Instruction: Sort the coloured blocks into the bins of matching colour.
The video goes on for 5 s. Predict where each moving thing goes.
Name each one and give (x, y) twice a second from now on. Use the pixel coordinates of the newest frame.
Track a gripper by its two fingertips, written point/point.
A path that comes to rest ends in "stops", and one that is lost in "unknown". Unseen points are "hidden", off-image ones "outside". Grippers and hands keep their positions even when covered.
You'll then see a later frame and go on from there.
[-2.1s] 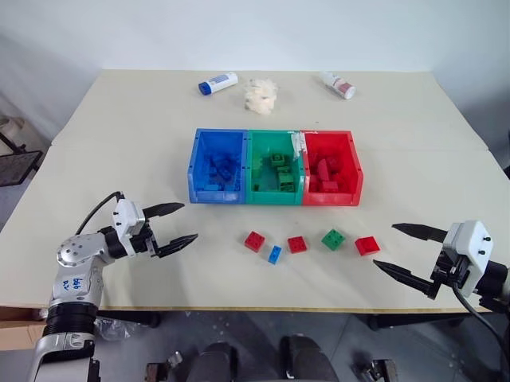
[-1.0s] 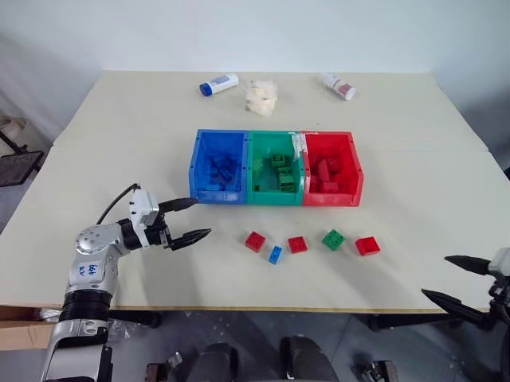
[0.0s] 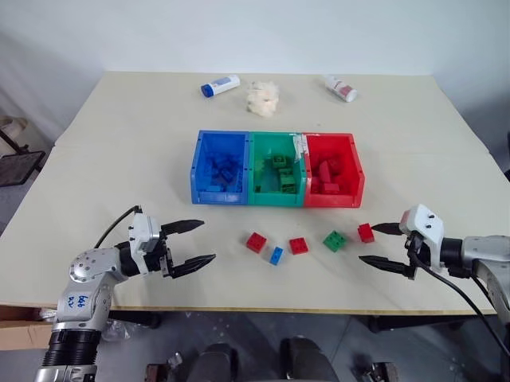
red square block: (366, 233) (354, 233) (355, 233) (350, 213) (342, 160) (341, 174) (338, 174) hidden hidden hidden (335, 173)
green square block: (334, 241) (333, 241) (335, 241) (334, 241) (334, 241) (337, 242) (334, 241) (318, 218) (298, 189) (277, 160) (274, 162)
left gripper: (205, 222)/(216, 255) (204, 221)/(216, 254) (204, 220)/(215, 255) (207, 223)/(215, 261) (219, 223)/(222, 262) (225, 222)/(227, 261) (222, 220)/(223, 258) (220, 221)/(223, 259) stops
right gripper: (371, 228)/(358, 256) (361, 218)/(350, 248) (353, 220)/(343, 244) (354, 207)/(342, 223) (352, 160)/(334, 178) (359, 194)/(342, 224) (382, 234)/(368, 268) (346, 207)/(333, 235) (315, 179)/(302, 201) (285, 150)/(272, 167) (314, 184)/(301, 216)

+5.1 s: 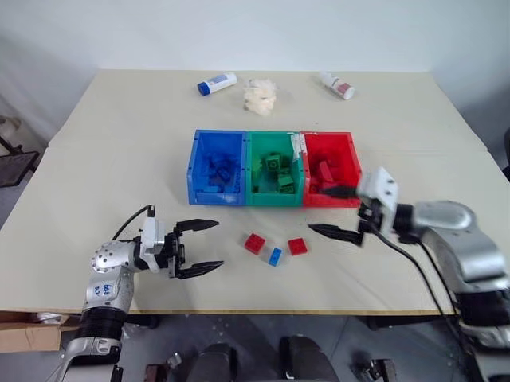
red square block: (297, 247) (300, 247) (301, 247) (287, 242) (267, 231) (262, 229) (262, 229) (262, 229) (261, 228) (257, 229) (256, 229)
small blue block: (274, 257) (278, 257) (278, 257) (278, 258) (278, 258) (278, 257) (277, 256) (277, 255) (277, 242) (246, 185) (220, 168)
left gripper: (220, 223)/(225, 262) (215, 226)/(219, 265) (213, 227)/(216, 265) (212, 229)/(216, 269) (212, 231)/(216, 271) (212, 231)/(216, 271) (211, 231)/(216, 271) (210, 231)/(215, 271) (209, 232)/(214, 271) (210, 226)/(216, 266) (210, 223)/(217, 262)
right gripper: (320, 191)/(307, 225) (374, 234)/(364, 271) (350, 235)/(341, 271) (306, 232)/(301, 252) (301, 237)/(299, 245) (296, 232)/(293, 256) (286, 233)/(284, 263) (277, 240)/(274, 263) (269, 233)/(266, 251) (245, 173)/(235, 191) (238, 136)/(223, 162)

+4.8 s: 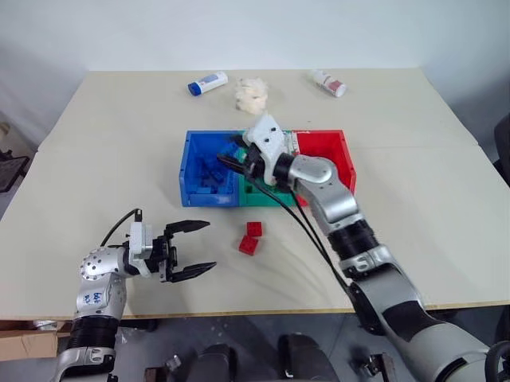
red square block: (254, 229) (258, 229) (261, 229) (263, 229) (265, 229) stops
small blue block: (228, 151) (222, 168) (225, 169) (227, 169) (228, 169) (231, 169) stops
red square block: (249, 245) (252, 245) (255, 245) (257, 244) (259, 245) (260, 245) (261, 244) (273, 230) (311, 186) (346, 156) (344, 160)
left gripper: (210, 223)/(217, 263) (210, 223)/(216, 262) (210, 223)/(216, 261) (212, 225)/(219, 263) (227, 234)/(238, 272) (249, 229)/(264, 263) (259, 234)/(268, 255) (271, 221)/(281, 241) (309, 175)/(322, 198) (333, 142)/(348, 171) (273, 170)/(284, 201)
right gripper: (230, 138)/(216, 156) (268, 158)/(256, 187) (319, 193)/(310, 228) (347, 215)/(340, 254) (339, 222)/(336, 262) (338, 226)/(335, 264) (344, 228)/(338, 265) (359, 222)/(349, 257) (392, 204)/(369, 231) (408, 194)/(378, 218) (392, 202)/(373, 231)

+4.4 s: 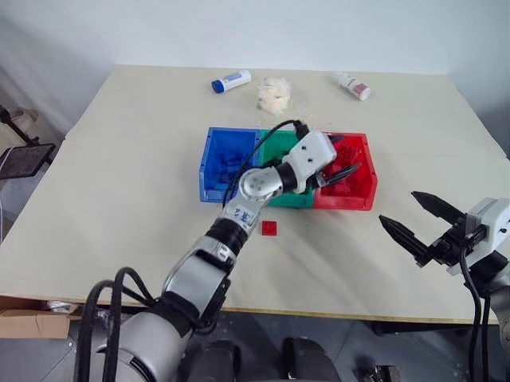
red square block: (269, 228) (269, 228) (268, 228) (268, 228) (267, 228) (268, 228) (268, 228) (276, 228) (335, 158) (326, 169) (323, 173)
red square block: (346, 155) (344, 159) (343, 163) (342, 165) (340, 165) (342, 165) (342, 165) (345, 166) hidden (339, 163) (339, 163)
left gripper: (345, 137)/(360, 165) (285, 164)/(297, 195) (226, 192)/(233, 225) (175, 207)/(182, 240) (226, 216)/(232, 251) (269, 216)/(277, 248) (279, 213)/(284, 232) (290, 219)/(293, 234) (339, 150)/(349, 164) (320, 144)/(333, 175) (293, 154)/(303, 193)
right gripper: (411, 193)/(379, 215) (395, 200)/(374, 229) (379, 208)/(369, 242) (370, 213)/(367, 251) (369, 221)/(367, 260) (368, 224)/(367, 266) (367, 220)/(366, 261) (381, 212)/(375, 251) (395, 202)/(381, 240) (400, 197)/(385, 232) (404, 189)/(387, 223)

